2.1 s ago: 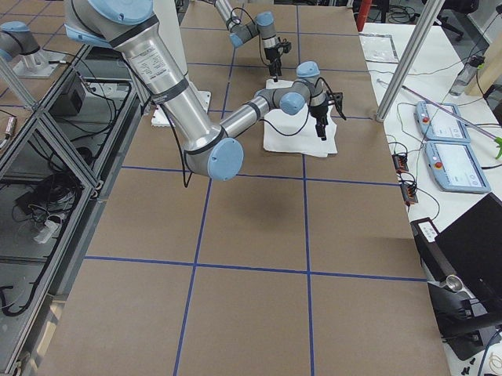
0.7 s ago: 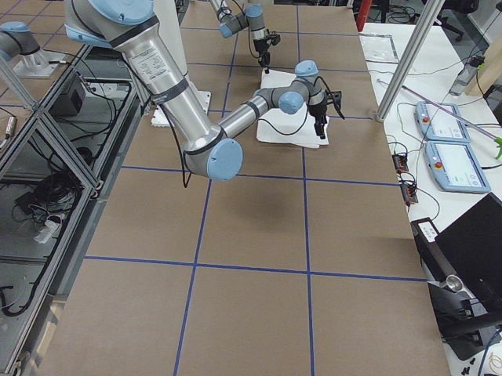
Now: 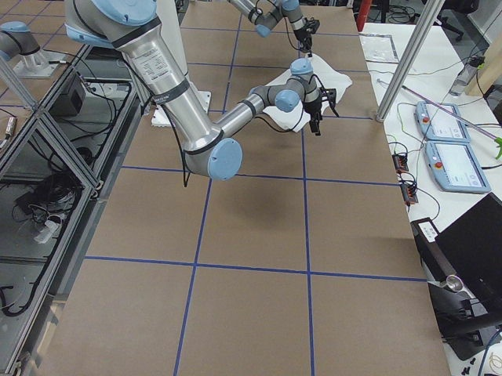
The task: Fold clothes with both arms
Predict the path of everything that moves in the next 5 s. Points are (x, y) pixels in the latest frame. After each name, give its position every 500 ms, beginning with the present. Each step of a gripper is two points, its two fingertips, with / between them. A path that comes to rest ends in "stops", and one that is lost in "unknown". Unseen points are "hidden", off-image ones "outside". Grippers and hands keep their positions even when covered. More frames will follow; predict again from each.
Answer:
white cloth garment: (304, 91) (308, 92) (311, 93) (313, 94) (313, 94) (313, 94) (313, 94) (312, 94) (304, 102) (295, 109) (289, 115)
robot's left gripper: (311, 57)/(311, 58) (333, 64)/(333, 64) (334, 58)/(331, 64) (332, 53)/(327, 62) (331, 52)/(326, 62) (331, 52)/(326, 62) (330, 51)/(325, 61) (329, 51)/(325, 61) (329, 51)/(324, 61) (328, 52)/(322, 61) (314, 56)/(310, 62)
robot's right gripper: (320, 121)/(318, 135) (315, 117)/(312, 131) (313, 105)/(310, 119) (316, 101)/(313, 114) (312, 107)/(310, 119) (309, 112)/(307, 122) (308, 114)/(308, 119) (305, 115)/(305, 116) (276, 121)/(276, 121) (267, 127)/(267, 129) (265, 114)/(264, 125)

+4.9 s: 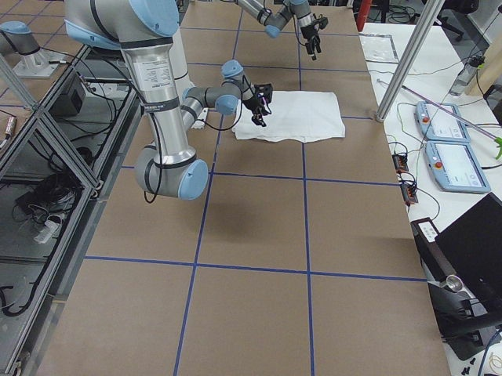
robot's left gripper: (319, 54)/(315, 61) (286, 69)/(283, 72) (255, 86)/(253, 88) (247, 92)/(245, 94) (244, 94)/(243, 95) stops
robot's right gripper: (266, 117)/(265, 126) (261, 109)/(259, 125) (259, 110)/(257, 126) (259, 109)/(257, 126) (259, 112)/(258, 129) (258, 115)/(252, 131) (249, 121)/(239, 134) (240, 122)/(230, 131) (240, 125)/(230, 134) stops

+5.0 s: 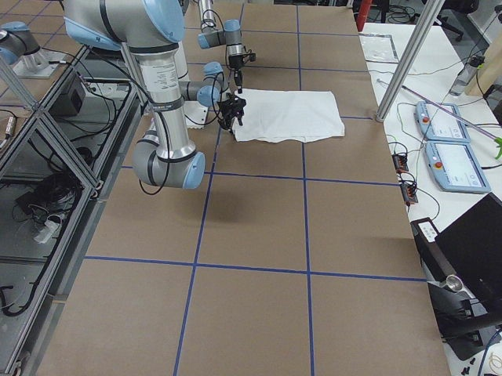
white cloth garment: (289, 115) (279, 112) (269, 110) (261, 108) (258, 109) (262, 108) (267, 108) (272, 108) stops
robot's left gripper: (241, 94)/(241, 94) (240, 94)/(240, 94) (236, 84)/(236, 84) (223, 59)/(223, 59) (235, 70)/(235, 70) (252, 76)/(252, 76) (270, 78)/(270, 78) (281, 79)/(281, 80) (289, 77)/(288, 80) (285, 77)/(282, 86) (281, 87)/(278, 96)
robot's right gripper: (241, 126)/(232, 134) (238, 128)/(237, 129) (236, 113)/(235, 113) (225, 93)/(225, 94) (243, 93)/(243, 93) (272, 100)/(271, 101) (285, 105)/(285, 106) (289, 111)/(289, 111) (293, 111)/(290, 115) (296, 103)/(289, 116) (296, 103)/(289, 116)

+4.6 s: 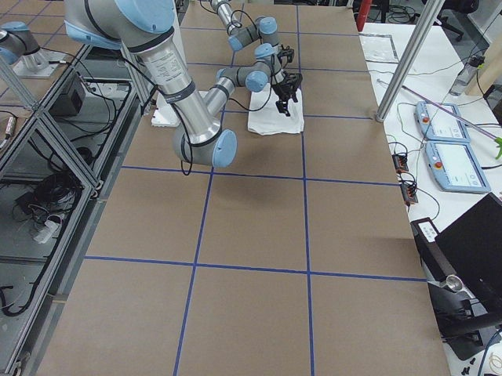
robot's left gripper: (282, 81)/(279, 89) (285, 86)/(283, 95) (306, 80)/(306, 90) (314, 72)/(314, 82) (310, 51)/(306, 60) (308, 10)/(300, 18) outside outside outside stops
robot's right gripper: (296, 103)/(289, 116) (296, 103)/(290, 116) (296, 104)/(290, 117) (298, 105)/(292, 118) (308, 116)/(307, 130) (311, 162)/(317, 180) (279, 225)/(282, 250) (264, 239)/(264, 266) (260, 239)/(260, 266) (258, 242)/(256, 269) (256, 244)/(254, 271)

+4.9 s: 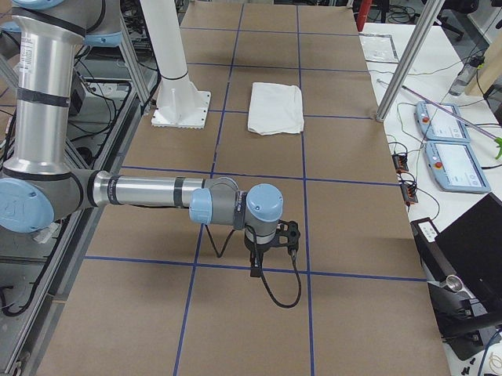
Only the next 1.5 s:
robot's right gripper: (256, 244)/(255, 271) (253, 245)/(251, 273) (247, 251)/(244, 279) (247, 252)/(244, 279)

